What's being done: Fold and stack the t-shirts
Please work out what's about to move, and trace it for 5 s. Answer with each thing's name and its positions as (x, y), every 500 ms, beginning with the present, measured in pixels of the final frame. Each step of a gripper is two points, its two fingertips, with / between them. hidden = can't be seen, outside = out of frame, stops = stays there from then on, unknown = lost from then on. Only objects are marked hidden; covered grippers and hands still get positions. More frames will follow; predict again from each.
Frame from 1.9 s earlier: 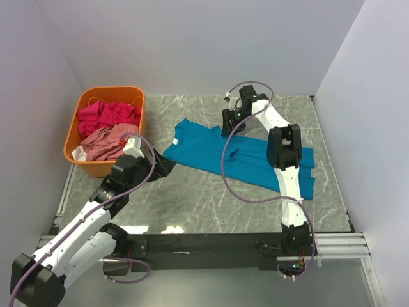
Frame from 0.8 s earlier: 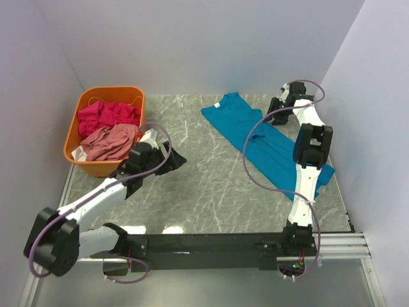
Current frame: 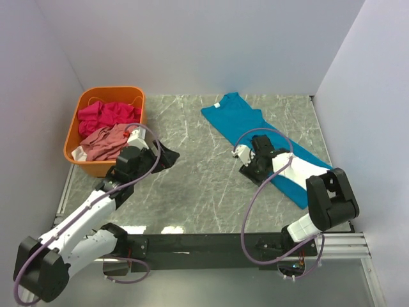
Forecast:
teal t-shirt: (263, 146) (263, 146) (249, 159) (238, 170) (238, 170) (238, 170) (238, 170) (233, 165) (230, 163) stops
robot's left gripper: (164, 158)/(178, 154) (160, 165)/(175, 161) (161, 166)/(176, 162) (163, 162)/(179, 158) (186, 135)/(198, 131) (200, 124)/(209, 121) (206, 121)/(207, 120) (200, 117)/(200, 117) (180, 116)/(189, 112) (145, 112)/(161, 109) (134, 142)/(152, 141)
robot's right gripper: (255, 182)/(261, 173) (260, 170)/(263, 167) (247, 174)/(247, 174) (210, 185)/(213, 175) (250, 149)/(258, 144) (257, 142)/(264, 141) (257, 142)/(264, 141) (257, 142)/(264, 142) (250, 126)/(257, 128) (240, 122)/(246, 125) (242, 121)/(245, 123)

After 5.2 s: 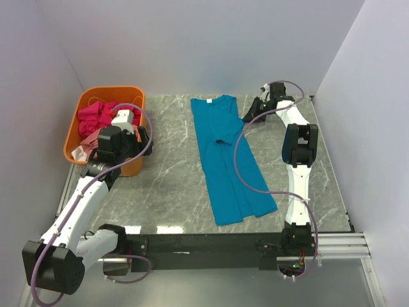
robot's left gripper: (135, 142)/(152, 142) (135, 142)/(152, 142) (135, 143)/(153, 142) (136, 143)/(153, 143) (138, 143)/(158, 143) (198, 172)/(207, 191) (215, 212)/(215, 228) (219, 211)/(219, 224) (218, 219)/(218, 219) (217, 219)/(217, 219) (212, 215)/(212, 215)
robot's right gripper: (243, 121)/(244, 121) (243, 118)/(243, 118) (238, 121)/(238, 121) (229, 121)/(229, 121) (224, 126)/(228, 125) (249, 153)/(250, 136) (265, 206)/(261, 189) (266, 207)/(262, 192) (270, 208)/(265, 194) (272, 217)/(266, 207) (264, 208)/(264, 208)

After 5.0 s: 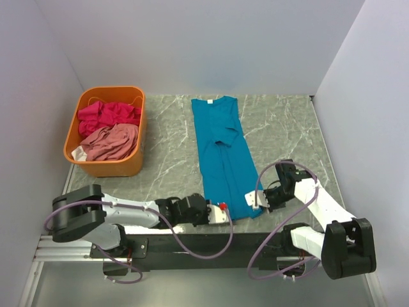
teal t-shirt: (225, 160) (223, 149) (223, 140) (222, 138) stops
robot's left gripper: (212, 213)/(212, 213) (207, 190)/(207, 190) (203, 150)/(203, 150) (201, 143)/(201, 143) (202, 140)/(202, 140) (199, 138)/(200, 138) (197, 131)/(202, 139) (178, 111)/(192, 127) (195, 167)/(196, 184) (202, 161)/(203, 176) (203, 165)/(203, 170)
robot's right gripper: (264, 206)/(264, 206) (256, 177)/(256, 177) (248, 148)/(248, 148) (247, 139)/(247, 139) (247, 136)/(247, 136) (246, 132)/(246, 132) (244, 135)/(246, 132) (253, 126)/(259, 118) (252, 172)/(251, 157) (250, 171)/(249, 156) (248, 170)/(246, 159)

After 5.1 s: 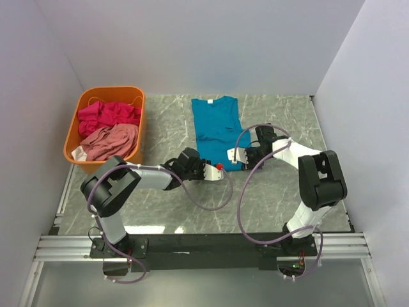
teal t-shirt: (221, 135) (220, 138) (224, 168) (224, 159) (223, 151) (222, 144) (221, 136) (221, 136) (221, 136) (223, 135) (269, 132)
robot's left gripper: (203, 165)/(203, 169) (205, 173)/(205, 173) (211, 210)/(211, 210) (203, 177)/(203, 177) (194, 136)/(194, 136) (195, 127)/(195, 127) (178, 97)/(195, 106) (160, 92)/(181, 97) (146, 141)/(167, 149) (143, 145)/(163, 153) (144, 145)/(164, 154)
robot's right gripper: (247, 168)/(245, 159) (248, 168)/(248, 168) (258, 197)/(258, 197) (250, 164)/(250, 164) (238, 128)/(238, 128) (236, 121)/(236, 121) (238, 109)/(248, 104) (242, 128)/(251, 128) (236, 139)/(244, 141) (240, 141)/(240, 141) (291, 132)/(291, 132)

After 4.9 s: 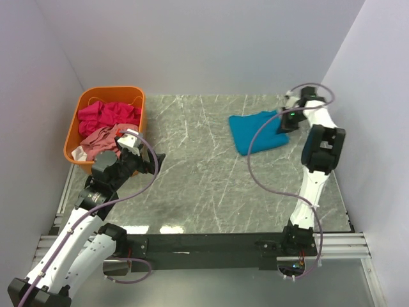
teal t-shirt: (258, 132) (299, 130) (305, 131) (307, 131) (307, 131) (307, 131) (307, 131) (305, 132) (302, 133) stops
robot's right gripper: (277, 134)/(277, 134) (316, 138)/(316, 138) (326, 135)/(327, 135) (316, 129)/(324, 126) (285, 125)/(295, 122) (279, 138)/(288, 136) (285, 138)/(285, 138) (281, 138)/(281, 138) (277, 139)/(277, 139) (275, 130)/(282, 127) (276, 140)/(278, 140)

